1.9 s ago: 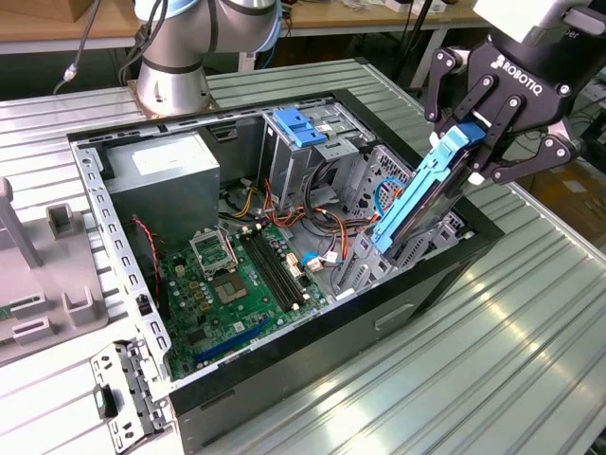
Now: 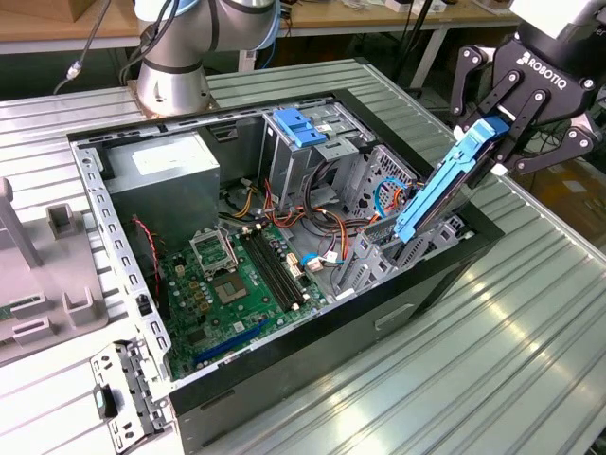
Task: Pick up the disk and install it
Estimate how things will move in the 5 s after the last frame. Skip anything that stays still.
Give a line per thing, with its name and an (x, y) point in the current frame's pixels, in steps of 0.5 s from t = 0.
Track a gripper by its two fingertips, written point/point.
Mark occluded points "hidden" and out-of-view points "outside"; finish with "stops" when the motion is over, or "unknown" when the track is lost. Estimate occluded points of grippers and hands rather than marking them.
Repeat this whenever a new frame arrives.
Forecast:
hard disk in blue caddy: (458, 180) (464, 178) (467, 177) (473, 176) (478, 174) (480, 174) (481, 174) (482, 174) (479, 174) (470, 176) (461, 179)
gripper: (454, 163)/(474, 182) (460, 161)/(479, 179) (465, 160)/(484, 178) (470, 159)/(488, 177) (475, 157)/(493, 174) (478, 156)/(496, 173) (478, 155)/(496, 173) (478, 155)/(496, 173) (476, 156)/(494, 174) (469, 159)/(487, 177) (460, 161)/(478, 179)

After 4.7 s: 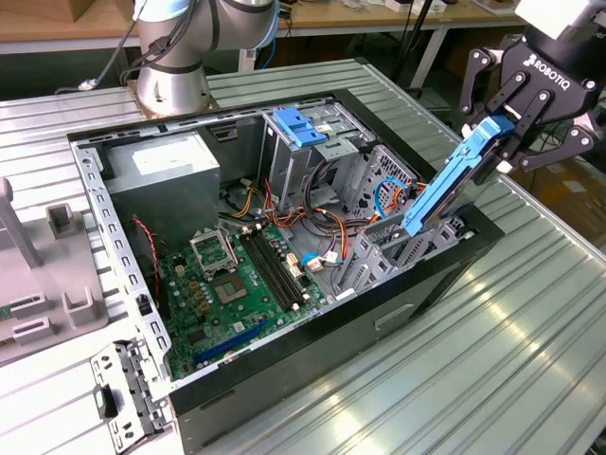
hard disk in blue caddy: (466, 177) (457, 180) (448, 182) (438, 186) (428, 189) (418, 193) (407, 210) (396, 231) (387, 248) stops
gripper: (465, 160)/(483, 178) (456, 162)/(474, 180) (447, 166)/(465, 185) (440, 166)/(457, 184) (418, 175)/(434, 192) (407, 183)/(422, 200) (406, 184)/(422, 201) (405, 182)/(424, 204) (403, 179)/(426, 206) (406, 185)/(421, 201) (413, 193)/(414, 193)

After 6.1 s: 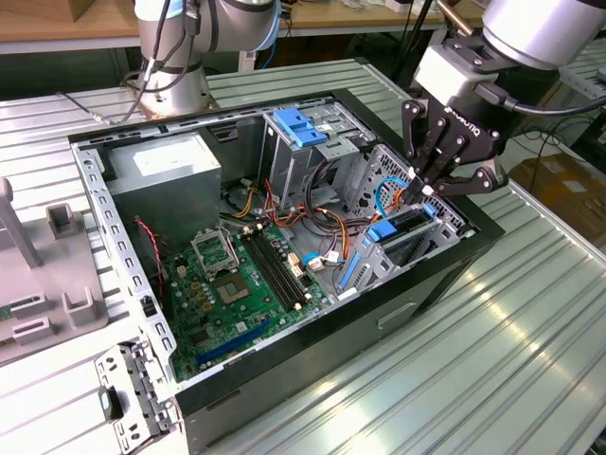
gripper: (413, 197)/(413, 198) (413, 203)/(413, 204) (421, 201)/(422, 202) (423, 207)/(423, 207) (423, 211)/(423, 211) (422, 215)/(422, 215) (420, 220)/(421, 220) (420, 222)/(420, 223) (422, 217)/(422, 217) (426, 212)/(426, 212) (431, 204)/(431, 205)

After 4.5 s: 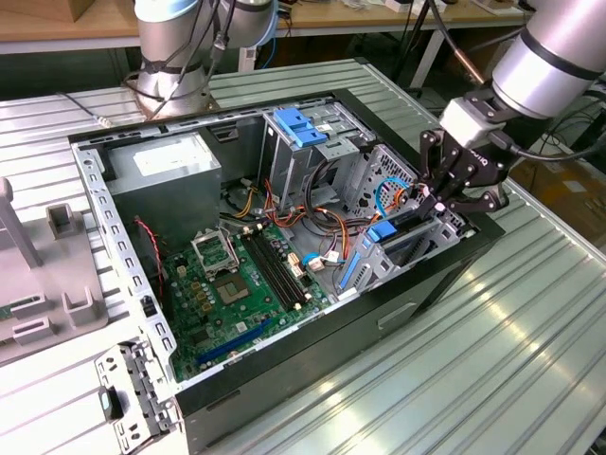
gripper: (426, 212)/(426, 212) (431, 204)/(431, 205) (436, 193)/(436, 193) stops

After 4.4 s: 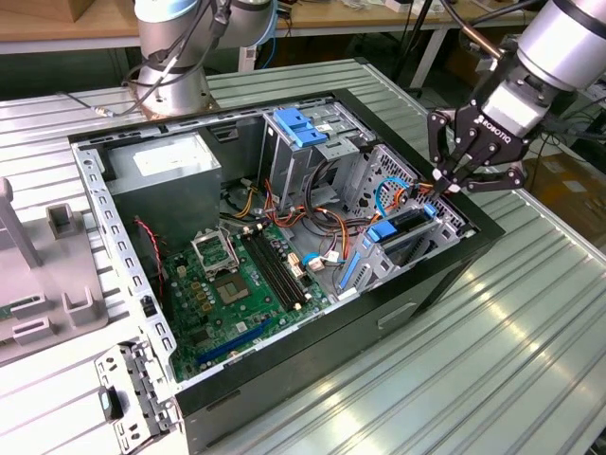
gripper: (435, 192)/(435, 193) (434, 193)/(435, 194) (434, 194)/(435, 195) (434, 196)/(435, 196) (435, 197)/(435, 198) (435, 199)/(435, 199) (435, 200)/(436, 200) (433, 199)/(438, 201) (426, 197)/(445, 203) (426, 195)/(449, 203) (433, 192)/(455, 200)

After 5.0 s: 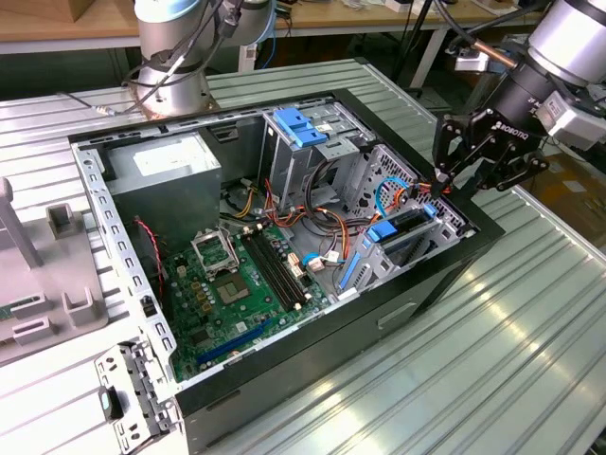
gripper: (433, 192)/(455, 200) (439, 189)/(462, 197) (447, 186)/(468, 194) (453, 184)/(474, 192) (458, 182)/(479, 189) (458, 181)/(479, 189) (456, 182)/(477, 190) (453, 182)/(474, 190) (448, 182)/(469, 190) stops

